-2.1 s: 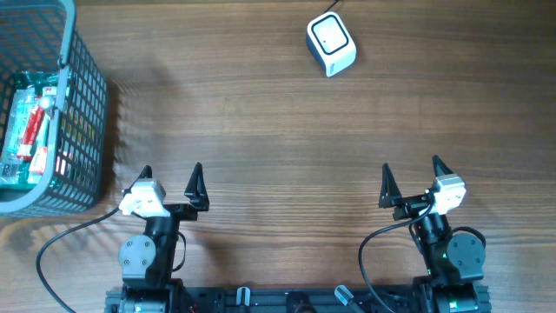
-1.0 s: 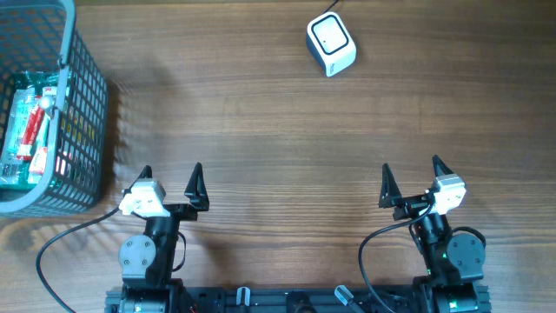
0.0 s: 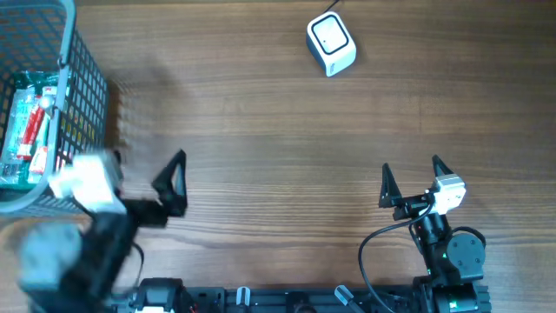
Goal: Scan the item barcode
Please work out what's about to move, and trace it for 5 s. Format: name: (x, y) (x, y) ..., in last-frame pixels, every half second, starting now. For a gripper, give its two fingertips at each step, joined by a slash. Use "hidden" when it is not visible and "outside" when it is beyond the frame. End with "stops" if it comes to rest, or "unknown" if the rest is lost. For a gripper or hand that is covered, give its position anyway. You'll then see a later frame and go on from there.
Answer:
small yellow bottle with silver cap: (65, 121) hidden (65, 121) (65, 121) (65, 120) (63, 118) hidden hidden (328, 129) (339, 127) (358, 126)
robot's left gripper: (124, 149)/(178, 149) (63, 16)/outside outside/(4, 46) (19, 110)/(50, 86) (51, 123)/(72, 106) (52, 110)/(60, 104) outside (180, 54)/(192, 53) (310, 110)/(320, 113) (339, 111)/(349, 113) (355, 118)/(365, 119)

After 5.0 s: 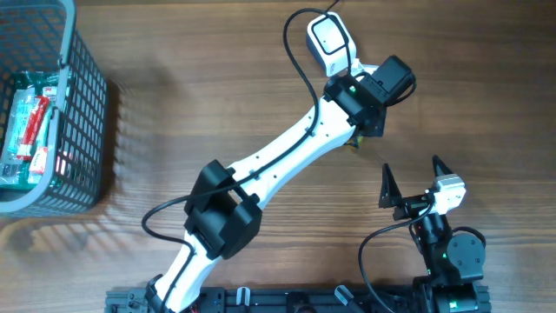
small jar with green lid: (63, 170) (63, 170) (63, 170) (63, 170) (63, 170) (63, 170) (63, 170) (63, 170) hidden hidden (235, 98)
robot's left gripper: (355, 118)/(365, 119) (355, 119)/(369, 120) (338, 99)/(383, 105) (45, 24)/outside outside (40, 185)/(59, 142) (55, 189)/(72, 148) (66, 181)/(74, 161) (13, 142)/(19, 120) outside/(7, 30) (197, 81)/(220, 71)

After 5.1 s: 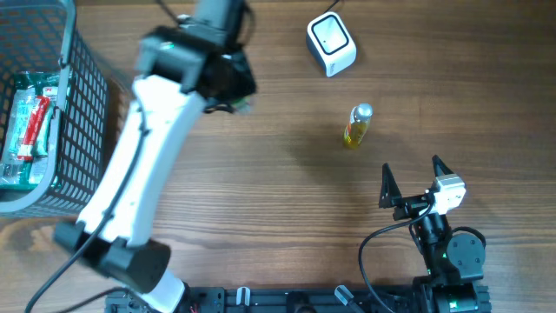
small jar with green lid: (235, 98) (296, 130) (315, 147) stops
large green and white pouch: (36, 130) (36, 130) (36, 130) (36, 130) hidden hidden (36, 130) (36, 130) (36, 130) (35, 129) (22, 118)
red stick sachet: (33, 128) (33, 128) (33, 128) (33, 128) hidden hidden (33, 128) (33, 128) (33, 128) (31, 126) (14, 108)
robot's left gripper: (222, 90)/(244, 82) (289, 122)/(309, 116) (312, 144)/(329, 134) (305, 154)/(335, 133) (281, 107)/(320, 87) outside outside/(20, 84) (4, 138)/(48, 131) (14, 131)/(56, 132) (36, 138)/(49, 137) (30, 123)/(33, 123)

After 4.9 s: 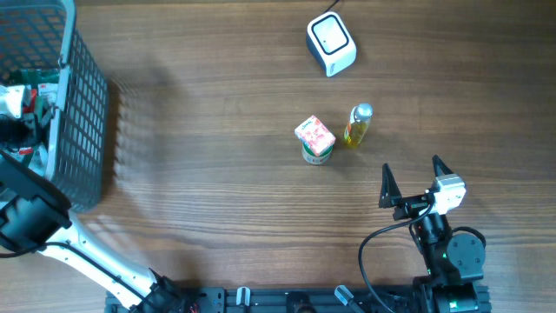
large green and white pouch: (34, 125) (42, 90) (103, 56) (209, 87) (222, 122) (216, 140) (216, 145) (217, 148) (217, 148) (217, 148) (212, 151)
red stick sachet: (29, 123) (22, 75) (71, 43) (194, 71) (216, 114) (217, 136) (225, 142) (233, 147) (233, 147) (232, 148) (226, 153)
small mint-green packet: (40, 125) hidden hidden hidden hidden hidden hidden (213, 149) (212, 149) (211, 149) (205, 153)
robot's left gripper: (38, 134)/(41, 133) outside (107, 52)/(111, 51) (205, 88)/(208, 87) (215, 125)/(218, 124) (212, 144)/(215, 144) (205, 150)/(238, 145) (194, 128)/(236, 122) (192, 129)/(192, 129) (216, 156)/(218, 155) (210, 159)/(227, 157)

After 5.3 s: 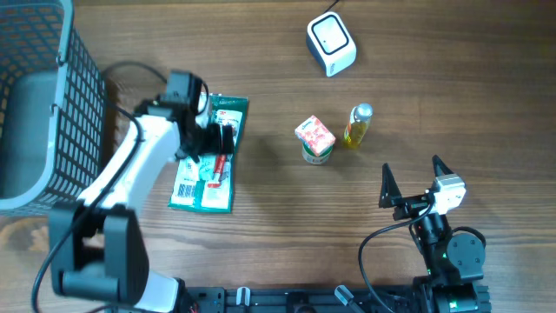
pink tissue packet: (314, 135) (314, 135) (314, 135) (314, 135) (314, 135) (314, 135) (314, 135) hidden (314, 135) hidden (297, 148)
small jar with green lid: (317, 150) (317, 150) (317, 150) (317, 150) (317, 150) (317, 150) (317, 150) hidden (316, 151) (310, 156) (300, 163)
robot's left gripper: (193, 157)/(232, 152) (143, 119)/(187, 109) (114, 125)/(157, 108) stops
robot's right gripper: (385, 165)/(431, 157) (385, 165)/(431, 157) (385, 165)/(431, 157) (385, 165)/(431, 157) (384, 167)/(427, 160) (414, 150)/(468, 144) (356, 122)/(392, 116) (295, 148)/(332, 126) (296, 147)/(331, 125) (290, 159)/(325, 141) (285, 163)/(323, 148)

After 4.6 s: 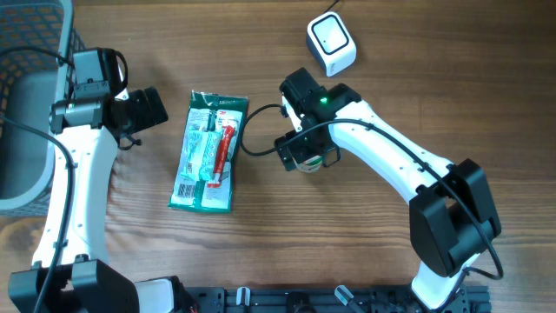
robot's right gripper: (286, 161)/(322, 144) (282, 144)/(322, 128) (339, 86)/(387, 89) (345, 106)/(388, 114) (345, 114)/(382, 123) (347, 112)/(379, 120) (350, 114)/(376, 121) (347, 115)/(375, 123) (349, 116)/(372, 123) (349, 115)/(372, 122) (354, 122)/(372, 126)

